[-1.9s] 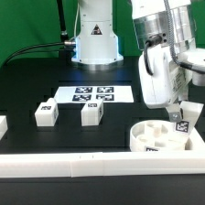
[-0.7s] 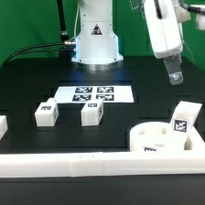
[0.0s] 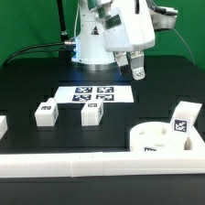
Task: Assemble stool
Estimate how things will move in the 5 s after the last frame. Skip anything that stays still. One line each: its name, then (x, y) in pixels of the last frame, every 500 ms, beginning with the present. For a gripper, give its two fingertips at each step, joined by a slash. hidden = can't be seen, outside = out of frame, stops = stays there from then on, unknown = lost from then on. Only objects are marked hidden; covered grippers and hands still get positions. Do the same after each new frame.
gripper: (126, 76)/(137, 78) (111, 79)/(142, 81) (104, 85)/(140, 82) (85, 97)/(119, 96) (91, 98)/(125, 97) (88, 102)/(121, 100) (77, 108)/(109, 106) (66, 112)/(97, 108) (72, 110)/(103, 106) (70, 116)/(100, 115) (75, 116)/(104, 118)

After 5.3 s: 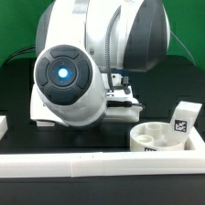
white stool leg: hidden hidden (100, 85) (96, 85) (93, 80) (93, 79) (107, 85) (119, 92) (130, 100) (137, 105) (140, 107)
gripper: (82, 118)/(98, 118) (85, 113)/(101, 113) (91, 89)/(108, 88) (88, 92)/(104, 90) (84, 83)/(100, 80) (82, 85)/(99, 82) (94, 86)/(113, 83) (107, 91)/(127, 89) (117, 93)/(138, 91) (122, 96)/(144, 94) (129, 97)/(151, 94)

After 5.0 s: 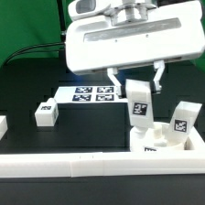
white stool leg: (140, 107) (144, 108) (148, 110) (144, 112) (144, 117) (144, 118) (140, 120) stops
gripper: (129, 97)/(151, 94) (138, 98)/(159, 96) (138, 100)/(158, 97) (132, 104)/(152, 101) (132, 109)/(153, 107) (132, 109)/(154, 107) (121, 103)/(161, 99) (122, 88)/(164, 82) (118, 87)/(159, 79) (117, 84)/(159, 76) (122, 86)/(165, 81)

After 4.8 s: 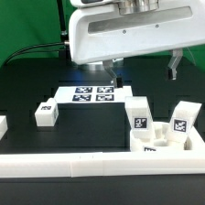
white stool leg: (140, 120) (140, 120) (140, 120) (140, 120) (140, 120) (140, 120) (139, 120) (138, 120) (143, 121) (150, 121) (160, 122)
white stool leg: (183, 123) (183, 123) (183, 123) (183, 123) (183, 123) (183, 123) (182, 124) (181, 124) (183, 124) (185, 123) (178, 119)
gripper: (122, 87)/(164, 80) (124, 88)/(167, 83) (123, 90)/(164, 82) (132, 103)/(159, 90) (136, 109)/(152, 94) (135, 116)/(151, 100) (135, 117)/(149, 102) (138, 113)/(146, 104) (138, 112)/(154, 106) (139, 112)/(161, 110) (148, 112)/(169, 112)

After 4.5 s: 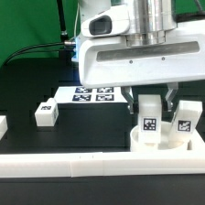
white stool leg: (150, 121) (160, 122) (170, 123) (176, 124) (179, 125) stops
white stool leg: (185, 123) (178, 119) (172, 116) (168, 113) stops
gripper: (139, 112)/(161, 110) (148, 112)/(169, 112) (162, 111)/(176, 114) (161, 107)/(175, 113) (161, 93)/(192, 95) (155, 94)/(198, 90) (154, 96)/(197, 87) (169, 101)/(198, 90) (177, 103)/(194, 90) (180, 115)/(177, 100) (180, 120)/(171, 104)

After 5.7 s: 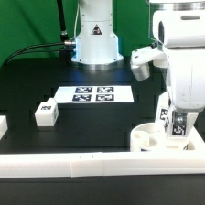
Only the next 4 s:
white stool leg: (180, 126) (179, 126) (183, 126) (185, 125) (179, 123) (176, 123) (174, 122) stops
white stool leg: (168, 113) (170, 113) (166, 111) (156, 110) (151, 113) (151, 113) (151, 112) stops
gripper: (178, 121)/(175, 112) (177, 120)/(176, 111) (178, 119)/(192, 113) (179, 117)/(199, 114) (170, 112)/(191, 112) (169, 111)/(186, 114) (171, 109)/(186, 115) (166, 94)/(197, 97) (173, 95)/outside

